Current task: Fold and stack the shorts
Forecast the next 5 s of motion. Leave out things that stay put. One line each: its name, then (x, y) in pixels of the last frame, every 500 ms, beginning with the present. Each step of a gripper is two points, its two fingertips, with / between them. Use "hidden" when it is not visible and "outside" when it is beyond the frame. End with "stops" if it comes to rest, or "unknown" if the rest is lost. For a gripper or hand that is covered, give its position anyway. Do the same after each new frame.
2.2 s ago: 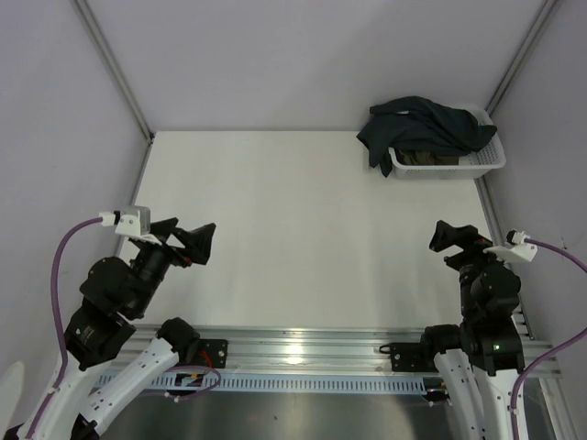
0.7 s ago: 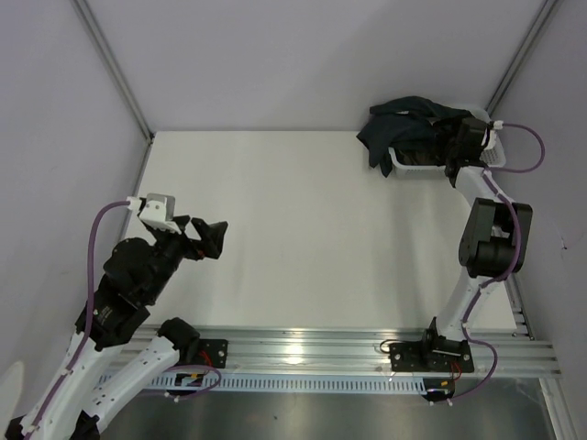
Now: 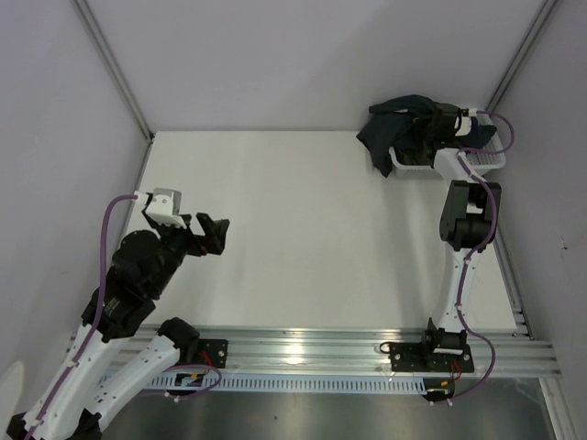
dark navy shorts: (419, 129) (412, 111) (312, 124) (240, 265) (233, 270) (234, 269) (235, 267) stops
robot's left gripper: (193, 215)/(227, 219) (192, 215)/(226, 219) (190, 215)/(225, 218) (176, 218)/(212, 218) (187, 218)/(222, 219) (188, 218)/(223, 220) (189, 218)/(223, 220) (184, 222)/(219, 224) (191, 219)/(226, 223) (220, 224)/(252, 227) (234, 244)/(263, 242)
robot's right gripper: (413, 120)/(413, 120) (396, 77)/(396, 77) (329, 52)/(329, 52) (271, 164)/(296, 164) (298, 267)/(315, 263) (266, 292)/(282, 286) (289, 251)/(289, 251) (271, 308)/(288, 290) (272, 292)/(288, 281) (274, 292)/(289, 283) (289, 280)/(290, 280)

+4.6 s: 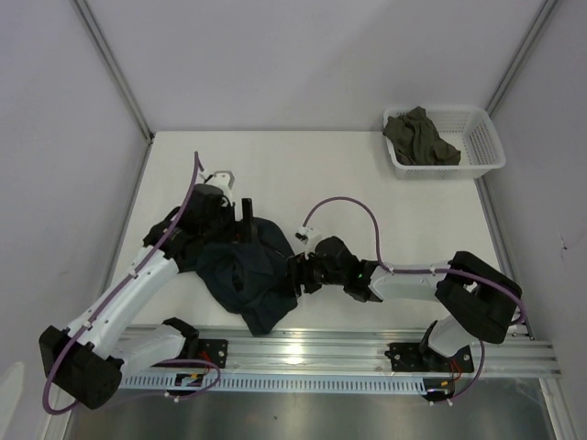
dark navy shorts: (238, 267) (238, 267) (238, 267) (239, 267) (242, 266) (251, 262) (242, 257) (244, 261) (245, 262) (244, 256) (243, 247)
robot's left gripper: (224, 228)/(255, 230) (239, 250)/(268, 248) (262, 285)/(289, 285) (261, 279)/(285, 272) (275, 274)/(275, 274) (254, 214)/(254, 214) (209, 192)/(209, 192) (192, 201)/(192, 201) (186, 201)/(186, 201) (186, 202)/(186, 202) (180, 186)/(180, 186)
robot's right gripper: (279, 288)/(293, 280) (291, 280)/(291, 280) (293, 277)/(293, 277) (294, 277)/(294, 277) (295, 277)/(295, 277) (317, 262)/(317, 262) (273, 318)/(280, 305) (293, 306)/(304, 295) (296, 311)/(307, 303) (290, 306)/(291, 305) (309, 277)/(309, 277)

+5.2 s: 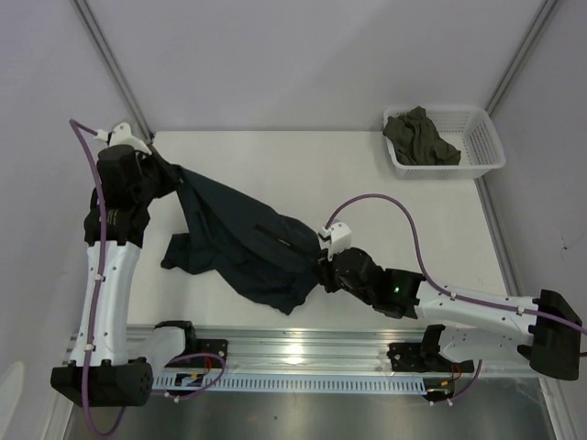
dark navy shorts: (242, 244) (230, 236) (225, 243) (223, 246) (224, 247) (225, 247) (225, 247) (225, 247) stops
robot's left gripper: (179, 169)/(179, 169) (159, 133)/(159, 133) (165, 146)/(165, 146) (155, 158)/(155, 158) (151, 164)/(151, 164) (151, 165)/(151, 165) (151, 165)/(151, 165) (153, 166)/(153, 166) (154, 166)/(154, 166) (154, 165)/(154, 165) (161, 169)/(161, 169)
robot's right gripper: (316, 269)/(316, 269) (295, 275)/(295, 275) (263, 313)/(268, 307) (262, 322)/(271, 312) (249, 317)/(261, 304) (236, 332)/(251, 319) (229, 328)/(244, 315) (223, 316)/(238, 306) (229, 302)/(230, 302) (270, 280)/(270, 280) (271, 301)/(284, 297)

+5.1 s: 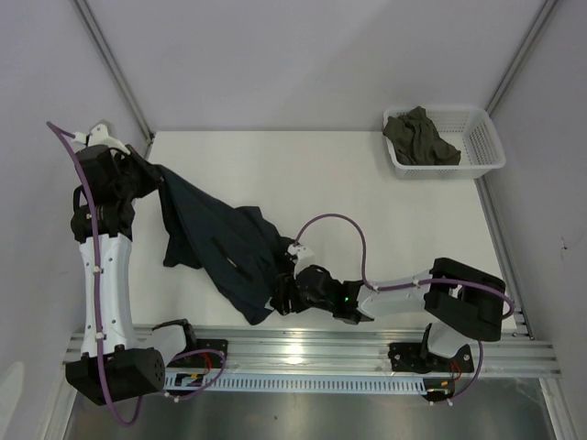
dark navy shorts: (227, 243) (227, 243) (228, 244) (228, 244) (228, 244) (228, 244) (228, 243) (229, 236) (246, 211) (276, 188) (267, 222)
robot's left gripper: (161, 169)/(161, 169) (162, 169)/(162, 169) (162, 169)/(162, 169) (162, 169)/(162, 169) (162, 169)/(162, 169) (162, 169)/(162, 169) (162, 169)/(162, 169) (159, 158)/(159, 158) (155, 129)/(155, 129) (148, 137)/(148, 137) (114, 154)/(114, 154)
robot's right gripper: (270, 302)/(285, 296) (252, 295)/(271, 280) (256, 306)/(274, 288) (253, 310)/(269, 290) (253, 305)/(270, 284) (255, 301)/(264, 290) (258, 296)/(260, 293) (269, 283)/(269, 283) (327, 210)/(327, 210) (371, 153)/(371, 153) (367, 193)/(367, 193)

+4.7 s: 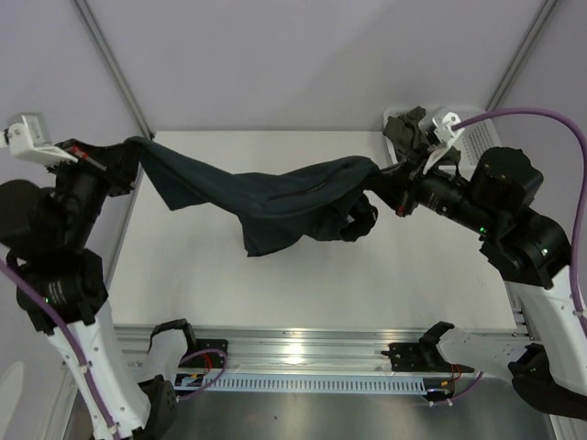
dark navy shorts: (269, 199) (265, 244) (281, 240) (296, 212) (287, 195) (265, 222) (268, 265) (275, 252) (277, 216) stops
robot's left gripper: (139, 139)/(139, 139) (96, 175)/(96, 175) (170, 166)/(170, 166) (192, 191)/(192, 191) (188, 170)/(188, 170) (131, 164)/(131, 164) (186, 158)/(186, 158) (202, 211)/(202, 211) (180, 208)/(188, 190) (179, 181)/(197, 158) (250, 207)/(281, 204)
robot's right gripper: (364, 176)/(364, 176) (377, 196)/(377, 196) (351, 156)/(351, 156) (320, 137)/(320, 137) (319, 139)/(319, 139) (352, 188)/(352, 188) (312, 164)/(312, 164) (309, 185)/(309, 185) (305, 135)/(320, 134) (328, 166)/(345, 168) (338, 178)/(354, 183)

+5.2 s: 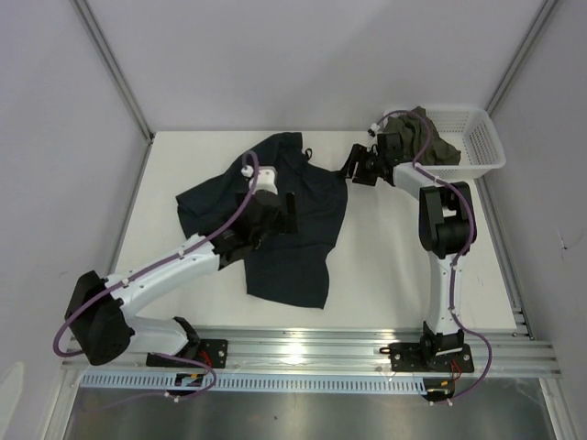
dark navy shorts: (275, 214) (275, 214) (276, 214) (277, 214) (287, 218) (308, 228) (328, 244) (341, 248) stops
robot's left gripper: (263, 215)/(294, 215) (293, 249)/(323, 259) (312, 276)/(339, 294) (313, 296)/(327, 307) (321, 305)/(321, 305) (335, 302)/(335, 302) (343, 344)/(345, 347) (341, 332)/(342, 334) (271, 232)/(285, 234) (266, 211)/(287, 217) (271, 200)/(287, 206)
robot's right gripper: (339, 176)/(352, 181) (340, 181)/(342, 182) (345, 183)/(345, 183) (346, 184)/(346, 184) (354, 188)/(354, 188) (385, 180)/(385, 180) (413, 218)/(413, 218) (418, 201)/(418, 201) (425, 212)/(446, 219) (370, 211)/(388, 215) (339, 256)/(353, 258)

